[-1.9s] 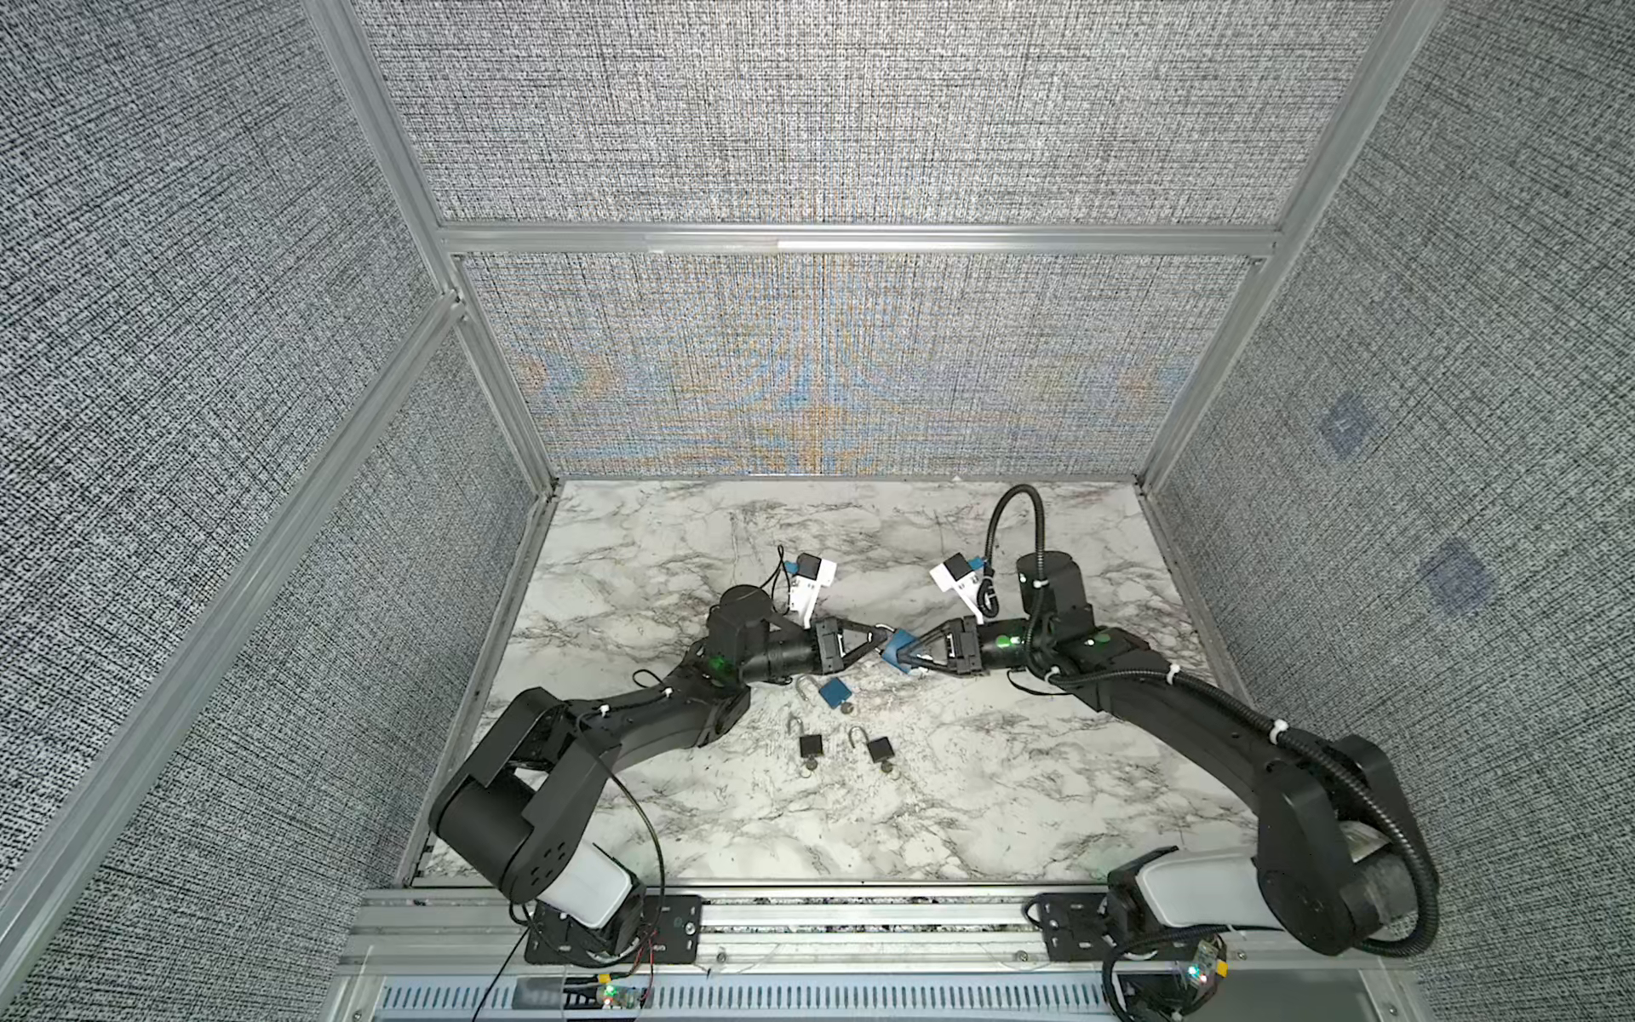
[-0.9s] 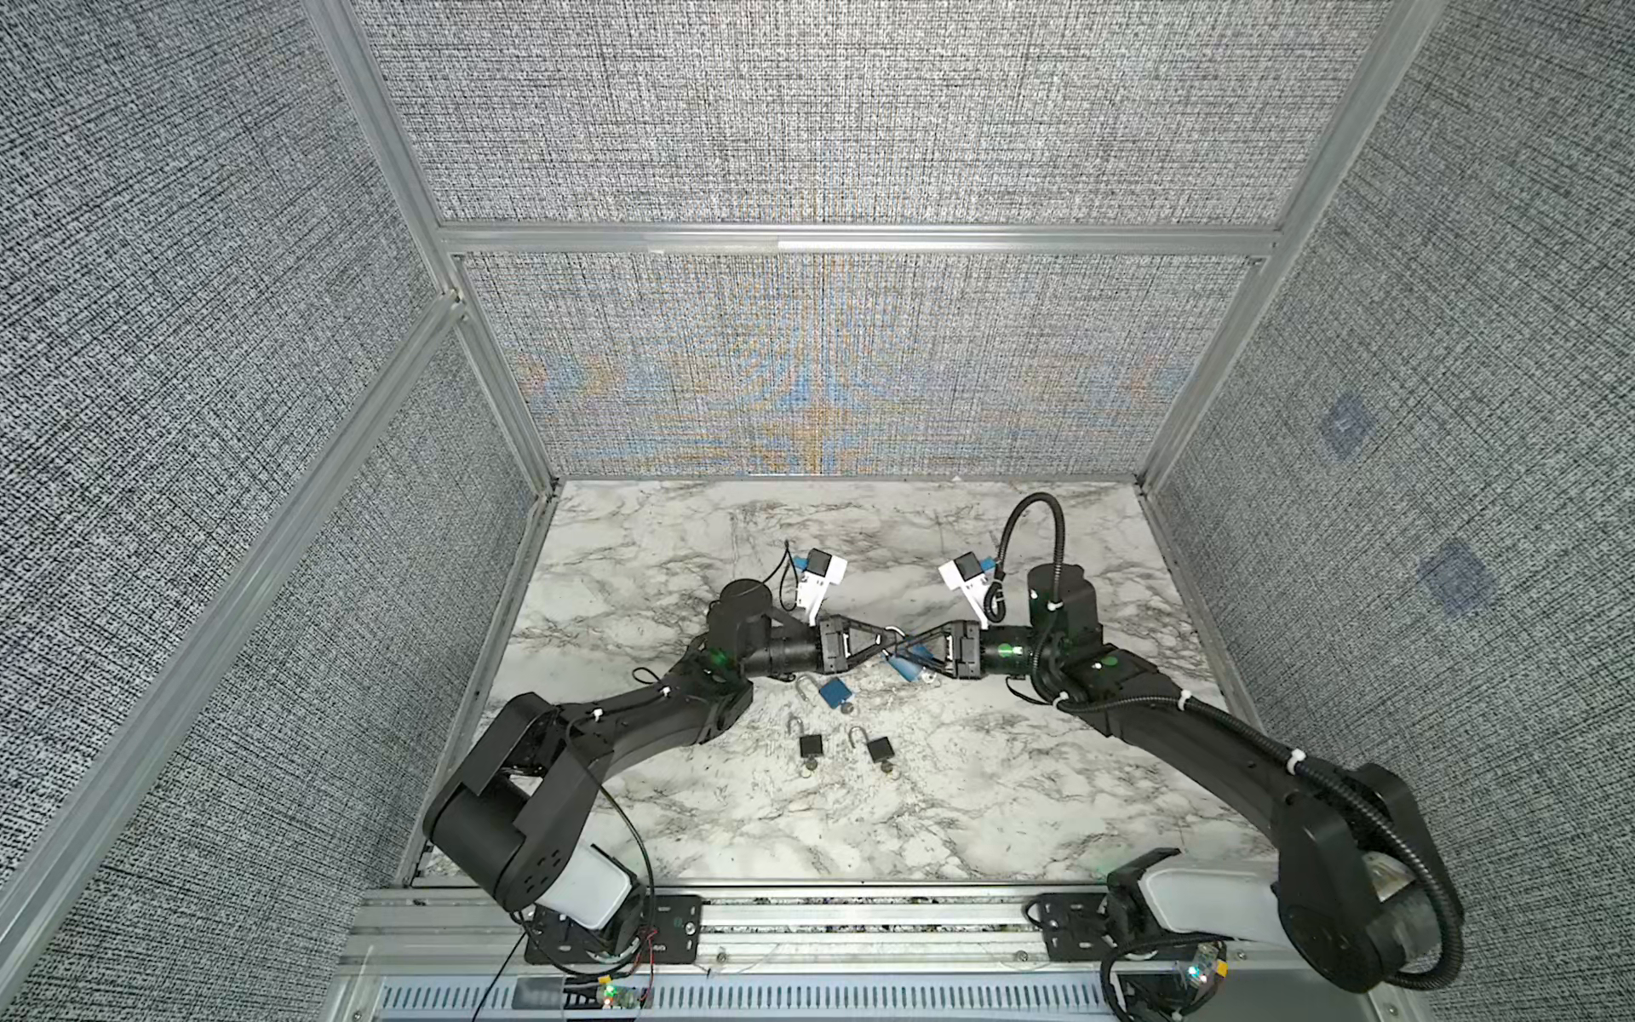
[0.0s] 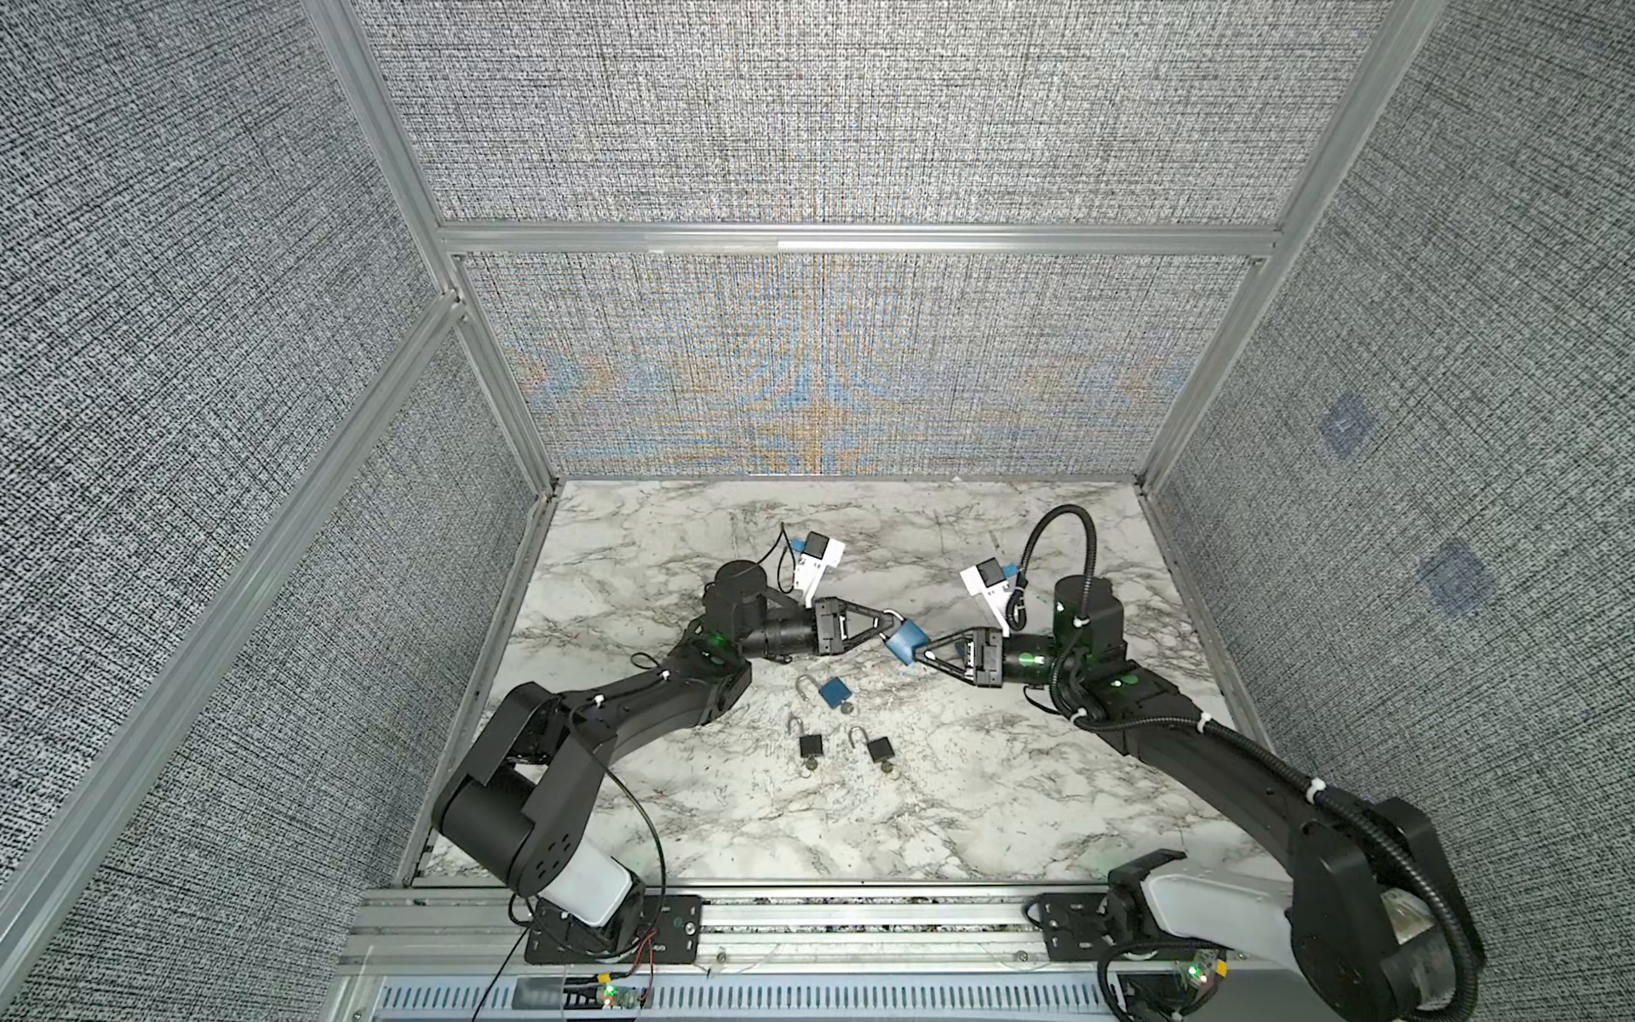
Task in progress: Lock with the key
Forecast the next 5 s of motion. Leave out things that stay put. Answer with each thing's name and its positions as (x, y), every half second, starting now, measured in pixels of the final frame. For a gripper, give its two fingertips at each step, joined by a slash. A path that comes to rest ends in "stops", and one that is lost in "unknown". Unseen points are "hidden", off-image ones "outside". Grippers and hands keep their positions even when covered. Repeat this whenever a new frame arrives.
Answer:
large blue padlock: (904, 639) (902, 639) (902, 639) (895, 625) (940, 659) (977, 695) stops
blue padlock's key: (920, 659) (920, 659) (920, 659) (937, 652) (1012, 618) (1037, 625) (1035, 636) (1037, 647) (1030, 660) (1007, 682) (1007, 692)
left gripper: (897, 616)/(897, 623) (894, 616)/(894, 621) (892, 613)/(892, 621) (886, 604)/(886, 612) (932, 636)/(932, 644) (975, 672)/(972, 680) (980, 680)/(977, 687) (983, 678)/(976, 686) (966, 657)/(959, 667) (927, 613)/(925, 623) (902, 603)/(899, 613)
right gripper: (915, 657)/(917, 649) (917, 657)/(920, 652) (917, 657)/(920, 652) (941, 660)/(942, 655) (1012, 623)/(1014, 618) (1037, 632)/(1039, 625) (1035, 640)/(1037, 635) (1037, 649)/(1039, 643) (1030, 663)/(1032, 655) (1004, 685)/(1007, 677) (1001, 692)/(1004, 685)

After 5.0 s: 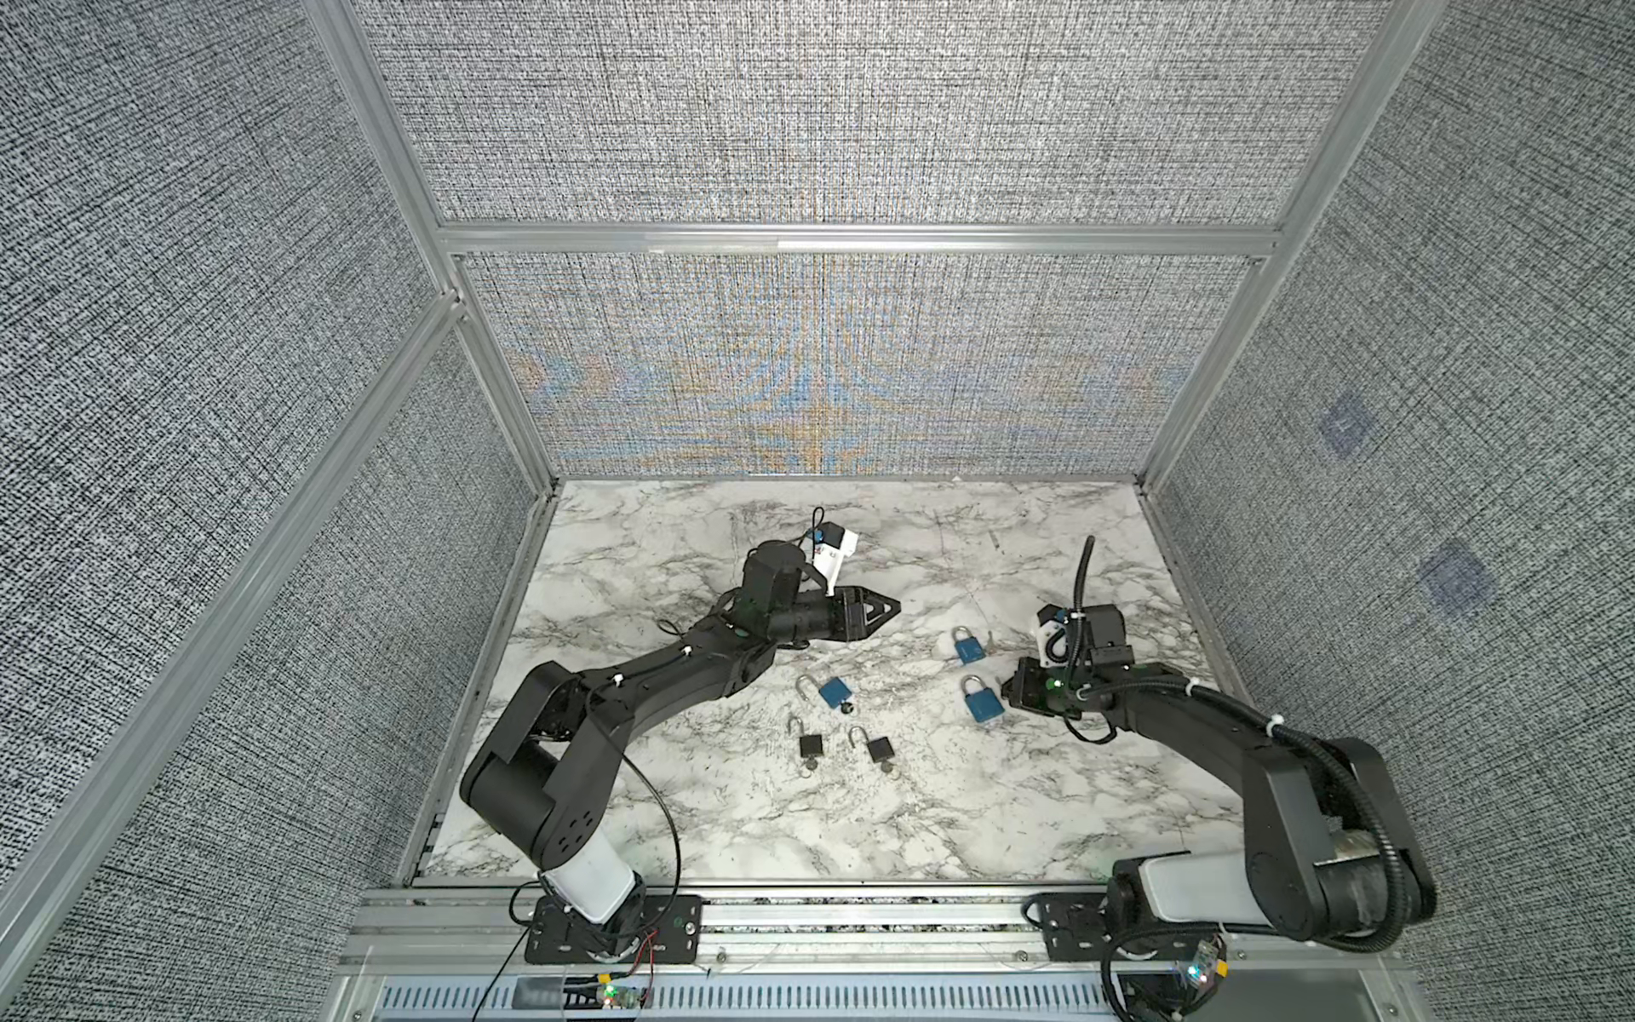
left gripper: (902, 603)/(899, 613) (895, 607)/(895, 617) (875, 614)/(874, 624) (836, 621)/(833, 631) (792, 631)/(789, 641) (785, 636)/(783, 646) (778, 641)/(776, 651) (775, 643)/(772, 653) (777, 640)/(775, 651) (782, 634)/(779, 646) (833, 657)/(832, 668)
right gripper: (1001, 692)/(1004, 685) (1000, 686)/(1004, 671) (983, 683)/(988, 667) (942, 699)/(949, 683) (889, 728)/(902, 710) (879, 736)/(895, 720) (869, 744)/(888, 730) (863, 749)/(883, 737) (863, 749)/(881, 736) (863, 738)/(879, 726) (873, 726)/(888, 713)

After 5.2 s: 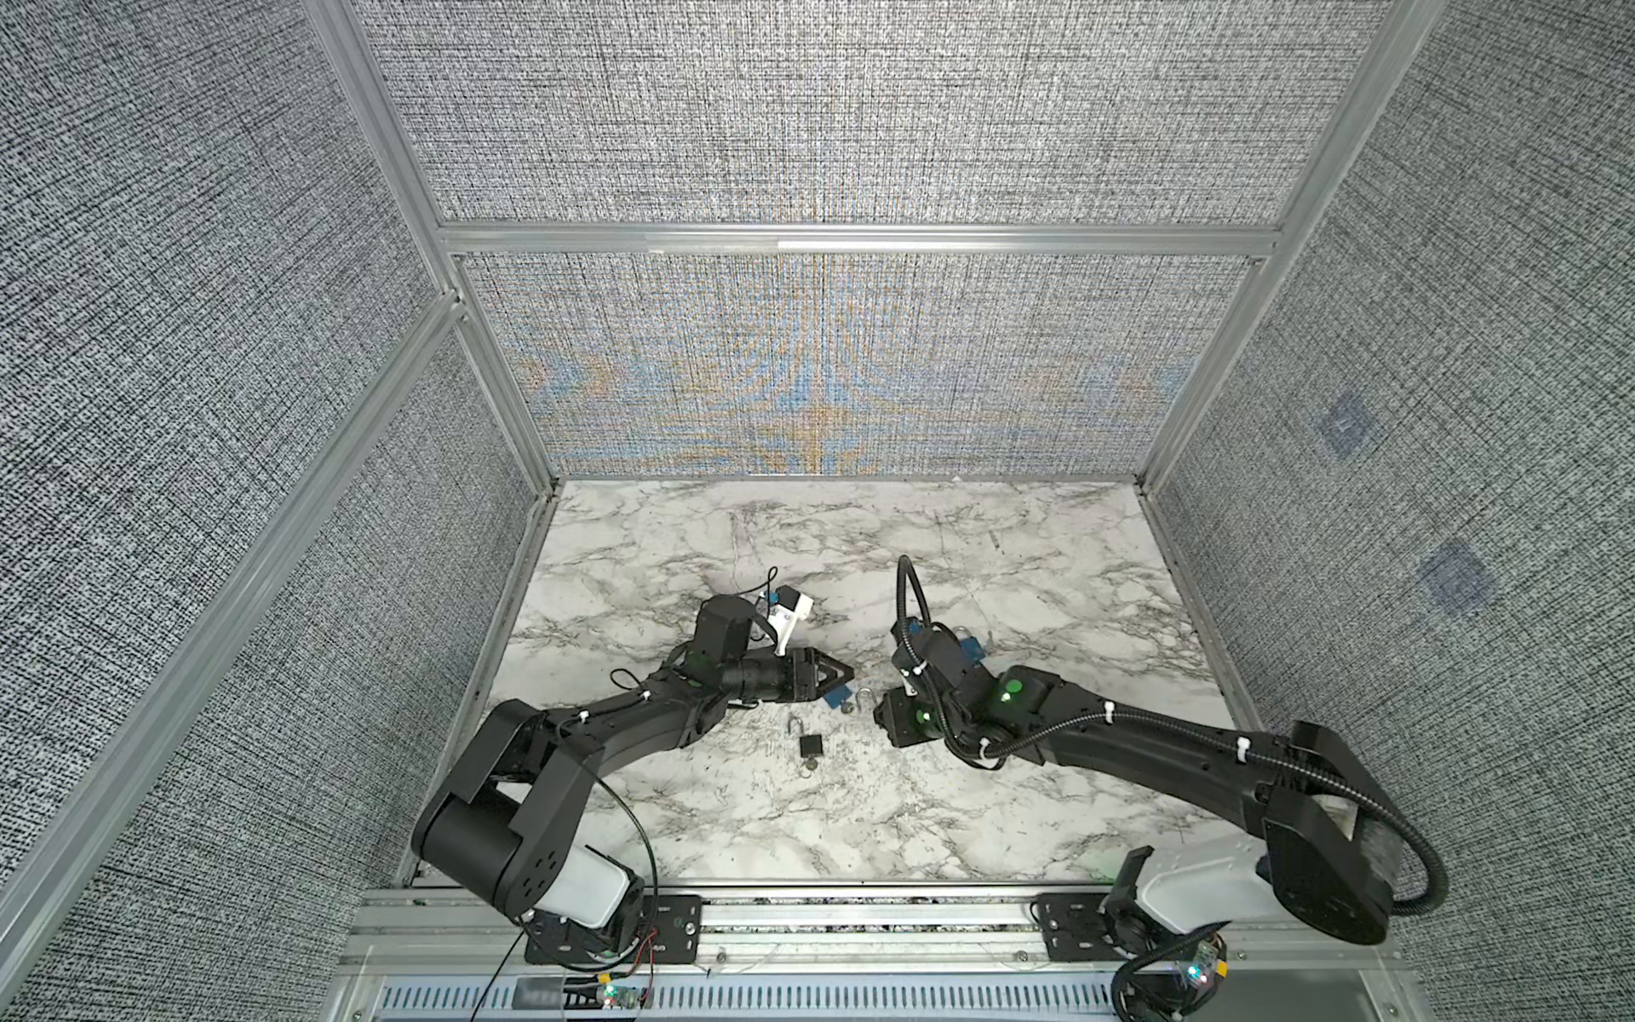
small black padlock: (881, 713) (881, 708) (881, 708) (879, 706) (877, 693) (874, 677) (873, 674) (871, 670) (880, 671) (882, 676) (874, 683)
left gripper: (853, 667)/(853, 677) (869, 680)/(869, 687) (874, 682)/(871, 690) (874, 684)/(873, 692) (871, 667)/(870, 674) (869, 644)/(866, 652) stops
right gripper: (876, 721)/(892, 708) (876, 715)/(892, 703) (874, 715)/(889, 703) (872, 713)/(887, 700) (869, 700)/(884, 688) (866, 685)/(881, 672) (865, 681)/(880, 668) (864, 678)/(879, 665) (872, 681)/(888, 669) stops

